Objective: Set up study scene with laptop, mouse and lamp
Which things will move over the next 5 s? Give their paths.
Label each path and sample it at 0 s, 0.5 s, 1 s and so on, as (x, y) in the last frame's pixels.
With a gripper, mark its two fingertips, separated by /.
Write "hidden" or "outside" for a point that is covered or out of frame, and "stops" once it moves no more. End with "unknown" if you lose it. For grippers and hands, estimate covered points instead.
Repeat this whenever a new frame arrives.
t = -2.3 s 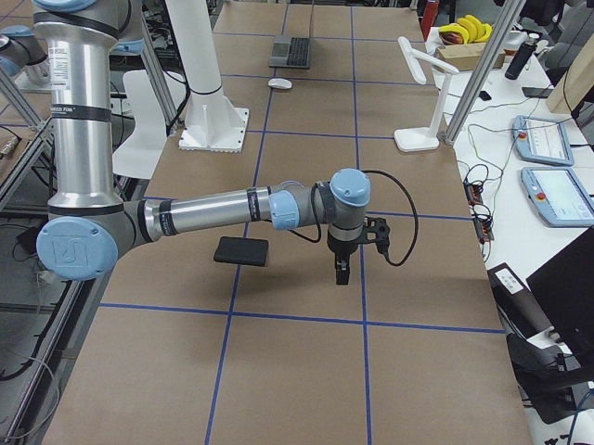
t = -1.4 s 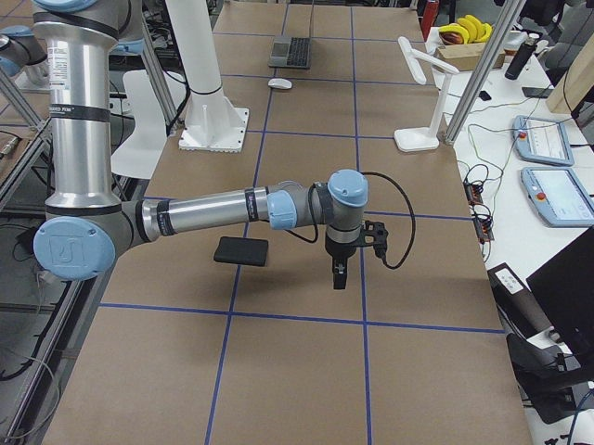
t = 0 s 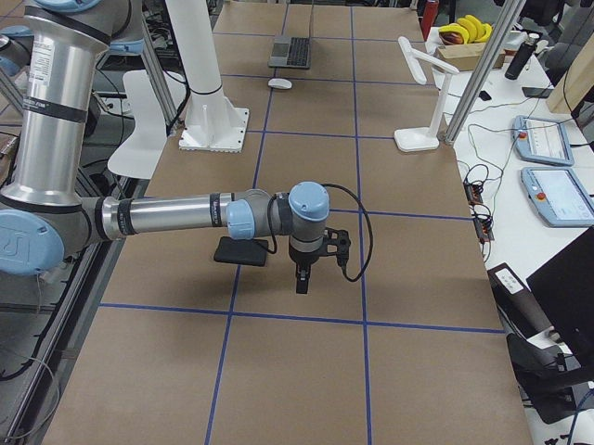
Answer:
grey laptop: (296, 45) (296, 45) (296, 45) (296, 45) (296, 45) (296, 45) (295, 46) (295, 48) (297, 48) (303, 49) (310, 51)
robot's left gripper: outside outside (311, 6)/(328, 8) (308, 13)/(325, 16) (305, 16)/(321, 20) (309, 22)/(317, 23) (313, 25)/(314, 25) (311, 25)/(312, 25) (316, 21)/(317, 22) (324, 17)/(325, 18) (331, 14)/(332, 14)
robot's right gripper: (304, 262)/(303, 291) (290, 260)/(287, 289) (286, 259)/(283, 289) (283, 256)/(280, 286) (281, 255)/(277, 284) (279, 255)/(276, 285) (279, 256)/(275, 286) (278, 256)/(274, 286) (276, 257)/(272, 287) (273, 259)/(269, 289) (270, 261)/(265, 291)

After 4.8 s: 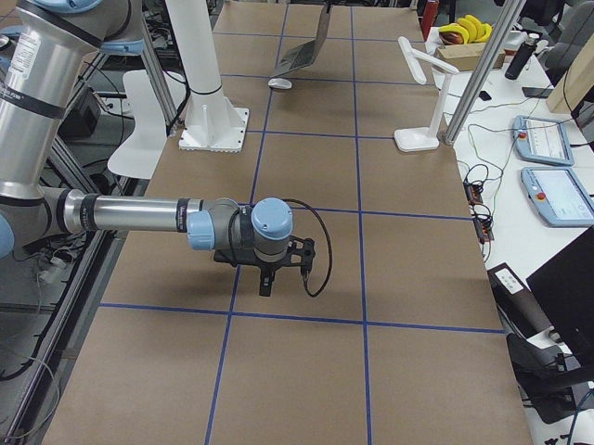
grey laptop: (307, 49) (314, 53) (326, 68) (338, 83) (349, 96) (354, 101) (351, 104) (349, 107) (347, 111) (352, 113) (357, 115)
robot's left gripper: (328, 14)/(329, 15) (337, 15)/(338, 15) (346, 27)/(347, 28) (359, 42)/(360, 42) (370, 50)/(372, 50) (376, 60)/(377, 60) (373, 70)/(375, 70) (371, 75)/(372, 75) (367, 82)/(369, 82) (371, 86)/(373, 86) (376, 88)/(378, 87)

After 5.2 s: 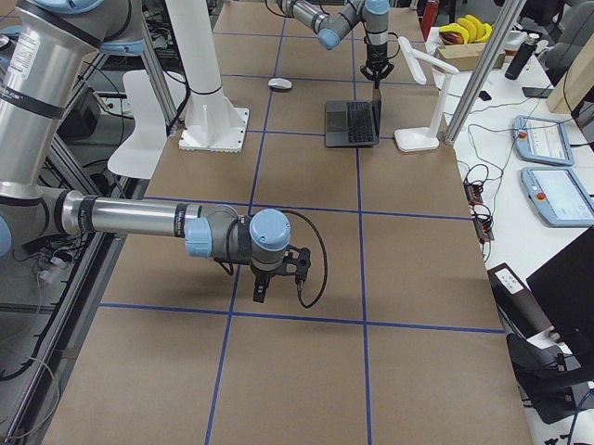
robot's left gripper: (378, 89)/(379, 88) (377, 91)/(378, 91) (377, 92)/(379, 92) (378, 91)/(379, 91) (375, 91)/(382, 90) (371, 81)/(388, 79) (358, 61)/(379, 60) (339, 41)/(354, 45) (333, 26)/(339, 35) (334, 14)/(335, 22) (333, 12)/(332, 21)
robot's right gripper: (267, 265)/(260, 295) (267, 265)/(260, 295) (267, 264)/(260, 294) (267, 264)/(260, 294) (267, 263)/(260, 293) (267, 262)/(260, 293) (268, 263)/(261, 292) (272, 262)/(266, 292) (275, 261)/(266, 291) (275, 253)/(265, 282) (269, 246)/(261, 274)

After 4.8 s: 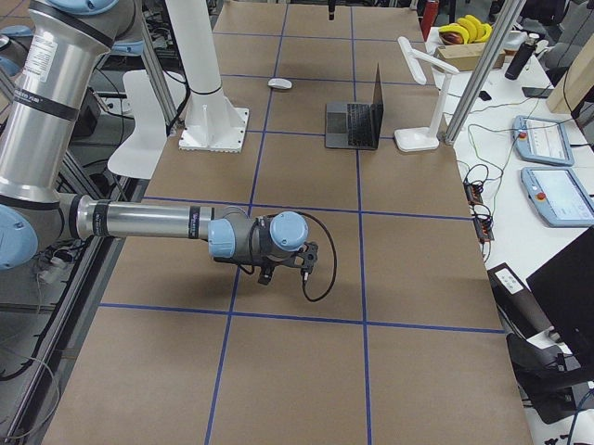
black mouse pad: (241, 251) (241, 251) (241, 251) (241, 251) (241, 251) (241, 251) (241, 251) (242, 250) (242, 244) (248, 233) (265, 212)
robot's right gripper: (272, 248)/(264, 276) (263, 246)/(257, 274) (255, 242)/(250, 269) (252, 238)/(248, 264) (251, 244)/(248, 270) (254, 248)/(251, 275) (256, 242)/(253, 268) (256, 240)/(254, 263) (254, 246)/(253, 249) (258, 228)/(258, 229) (271, 200)/(271, 200)

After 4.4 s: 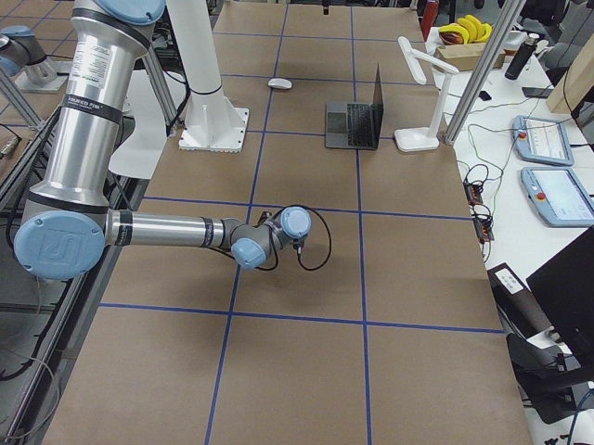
black mouse pad: (243, 239) (260, 218) (277, 197) (294, 175) (306, 165) (316, 157) (320, 152) (325, 147) (329, 145) (328, 166) (328, 172)
robot's left gripper: (330, 7)/(328, 16) (332, 4)/(329, 13) (333, 0)/(331, 10) outside/(332, 7) stops
robot's right gripper: (256, 236)/(256, 237) (266, 207)/(266, 208) (288, 184)/(288, 184) (305, 165)/(305, 165) (312, 162)/(312, 163) (325, 145)/(325, 145) (329, 140)/(329, 140) (331, 135)/(331, 135) (336, 130)/(336, 131) (340, 122)/(336, 135) (340, 123)/(334, 139)

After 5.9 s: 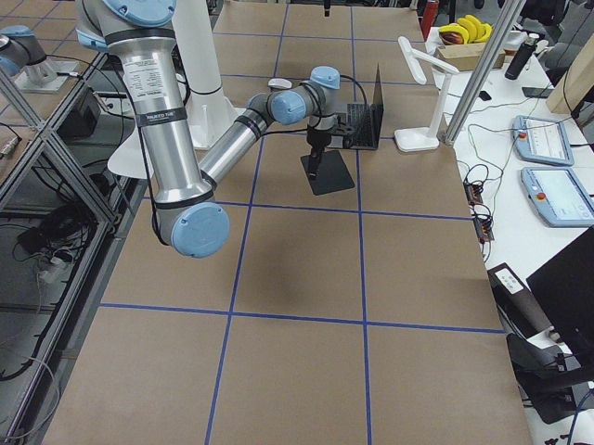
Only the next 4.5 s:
robot's left gripper: (329, 7)/(329, 17) (322, 27)/(322, 37) (309, 50)/(307, 61) (300, 66)/(296, 77) (295, 72)/(289, 83) (292, 75)/(286, 86) (289, 76)/(284, 87) (286, 78)/(280, 89) stops
robot's right gripper: (319, 164)/(314, 180) (302, 190)/(300, 207) (292, 211)/(295, 230) (290, 219)/(295, 238) stops

